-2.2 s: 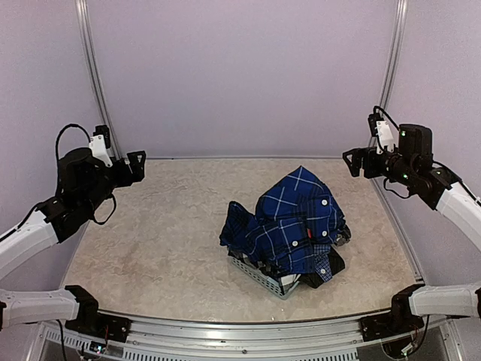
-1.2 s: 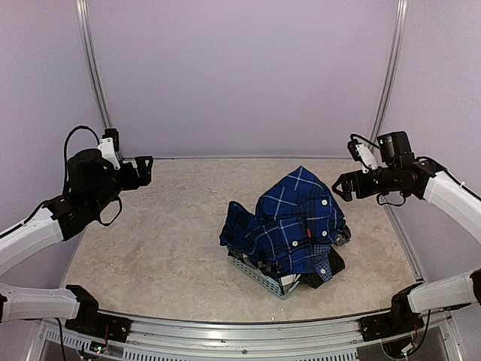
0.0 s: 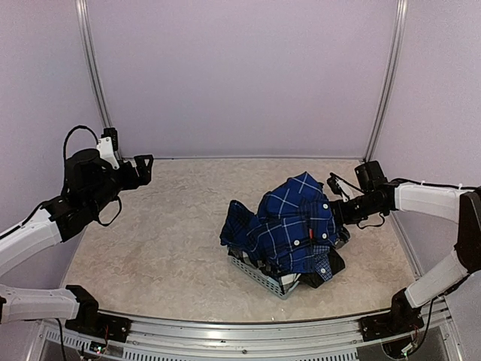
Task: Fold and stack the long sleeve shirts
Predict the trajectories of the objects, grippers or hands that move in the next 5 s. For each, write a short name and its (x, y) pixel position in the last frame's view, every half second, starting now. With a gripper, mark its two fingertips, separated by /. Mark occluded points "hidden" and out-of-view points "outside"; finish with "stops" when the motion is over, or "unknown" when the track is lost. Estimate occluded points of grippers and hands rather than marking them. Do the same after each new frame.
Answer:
blue plaid shirt: (286, 226) (287, 219) (308, 192) (326, 164) (334, 153) (340, 146) (340, 146) (340, 146) (337, 140) (278, 175) (253, 236)
light blue laundry basket: (284, 262) (281, 259) (300, 229) (320, 197) (329, 183) (334, 175) stops
black and white checked shirt: (286, 248) (279, 247) (297, 215) (317, 183) (328, 169) (334, 160) stops
robot's right gripper: (314, 221)/(333, 220) (320, 219)/(327, 219) (338, 207)/(341, 208) (359, 188)/(361, 190) (370, 176)/(372, 178) (370, 169)/(385, 177) (383, 146)/(402, 154) (353, 143)/(370, 147) (346, 133)/(347, 133) (287, 95)/(288, 95) (296, 174)/(318, 169)

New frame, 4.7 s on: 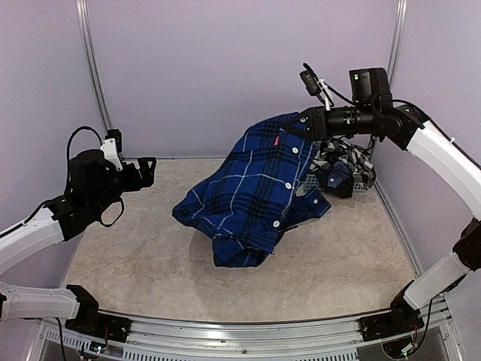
blue plaid shirt: (252, 195) (253, 256) (253, 256) (253, 256) (253, 256) (255, 255) (266, 249) (276, 246) (282, 244) (278, 244) (276, 231)
robot's left gripper: (126, 164)/(155, 160) (143, 172)/(172, 173) (155, 210)/(182, 208) (157, 223)/(182, 218) (144, 213)/(168, 204) (141, 211)/(165, 202) (147, 207)/(171, 201) (186, 211)/(211, 218) (219, 231)/(236, 254) (230, 245)/(233, 250) (220, 168)/(221, 168)
robot's right gripper: (285, 125)/(289, 124) (286, 188)/(307, 178) (260, 283)/(274, 261) (236, 298)/(250, 278) (215, 305)/(229, 287) (222, 294)/(226, 289) (266, 252)/(267, 252) (318, 210)/(319, 210) (322, 211)/(322, 211) (323, 211)/(323, 211) (317, 210)/(318, 210)

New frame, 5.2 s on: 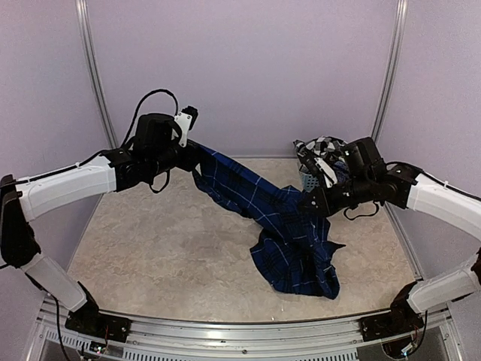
blue plaid shirt: (277, 224) (236, 222) (233, 222) (231, 222) (228, 222) (223, 215) (220, 203) (220, 204) (220, 204) (240, 199) (246, 199)
robot's left gripper: (193, 145)/(194, 145) (124, 138)/(152, 135) (163, 182)/(192, 186) (222, 265)/(244, 286) (228, 278)/(240, 288) (210, 233)/(211, 233) (171, 177)/(172, 177) (160, 184)/(175, 175) (145, 174)/(168, 164) (184, 193)/(207, 200) (190, 221)/(212, 234)
robot's right gripper: (298, 207)/(299, 207) (191, 197)/(196, 196) (254, 183)/(276, 182) (287, 204)/(312, 202) (292, 215)/(317, 213) (294, 218)/(318, 216) (295, 218)/(319, 216) (264, 230)/(285, 226) (252, 217)/(252, 217) (300, 160)/(300, 160) (327, 162)/(327, 162)

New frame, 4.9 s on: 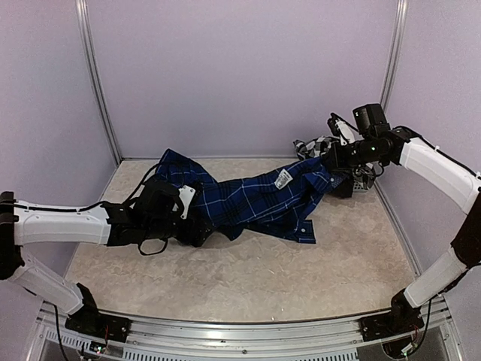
blue plaid shirt: (246, 199) (248, 201) (248, 201) (260, 205) (265, 233) (257, 239) (247, 243) (244, 244) (244, 244) (244, 244) (241, 239)
robot's left gripper: (190, 218)/(213, 229) (200, 231)/(221, 247) (205, 234)/(210, 238) (212, 197)/(212, 197) (187, 212)/(187, 212) (190, 218)/(190, 218) (195, 226)/(195, 226) (195, 225)/(195, 225) (194, 225)/(195, 225) (194, 225)/(194, 225) (184, 220)/(185, 220)
robot's right gripper: (323, 162)/(323, 162) (332, 166)/(332, 166) (332, 168)/(332, 168) (343, 176)/(343, 176) (360, 192)/(361, 192) (342, 210)/(358, 208) (316, 220)/(332, 213) (308, 232)/(322, 217) (312, 236)/(324, 221) (313, 228)/(323, 214) (318, 220)/(318, 220)

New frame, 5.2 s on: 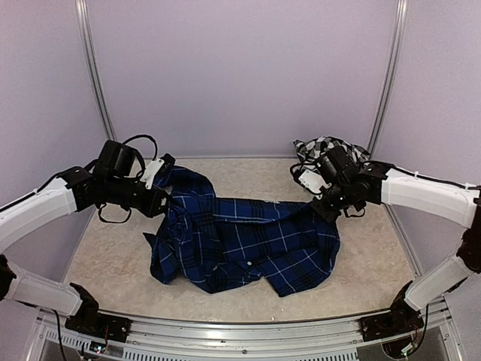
blue plaid shirt: (240, 236) (239, 209) (235, 206) (231, 208) (234, 198) (233, 185) (218, 175) (229, 227) (239, 236) (238, 230) (237, 223)
robot's left gripper: (177, 205)/(177, 205) (152, 164)/(152, 164) (101, 144)/(101, 144) (78, 127)/(78, 127) (102, 116)/(102, 116) (151, 111)/(151, 111) (89, 122)/(89, 122) (140, 125)/(140, 125) (181, 179)/(181, 179) (175, 167)/(176, 167) (164, 164)/(176, 161)
robot's right gripper: (317, 205)/(317, 205) (340, 145)/(340, 145) (369, 142)/(369, 142) (390, 132)/(390, 131) (365, 132)/(365, 132) (345, 105)/(345, 105) (380, 123)/(380, 123) (348, 145)/(348, 145) (308, 174)/(308, 173) (298, 153)/(298, 153) (293, 153)/(308, 144)

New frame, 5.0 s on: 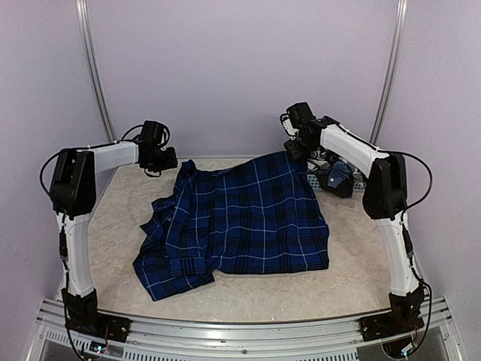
blue plaid shirt: (237, 223) (237, 223) (237, 223) (237, 223) (235, 226) (231, 231) (230, 235) stops
robot's left gripper: (166, 165)/(177, 163) (155, 175)/(177, 169) (164, 215)/(182, 212) (169, 226)/(186, 223) (170, 212)/(186, 204) (163, 223)/(177, 212) (153, 215)/(167, 204) (150, 211)/(165, 200) (142, 220)/(155, 211) (166, 233)/(177, 225) (183, 216)/(194, 211)
robot's right gripper: (293, 153)/(308, 145) (297, 184)/(318, 173) (303, 230)/(323, 222) (297, 232)/(316, 225) (281, 239)/(299, 233) (283, 249)/(301, 244) (303, 263)/(322, 259) (289, 251)/(308, 247) (284, 254)/(302, 249) stops

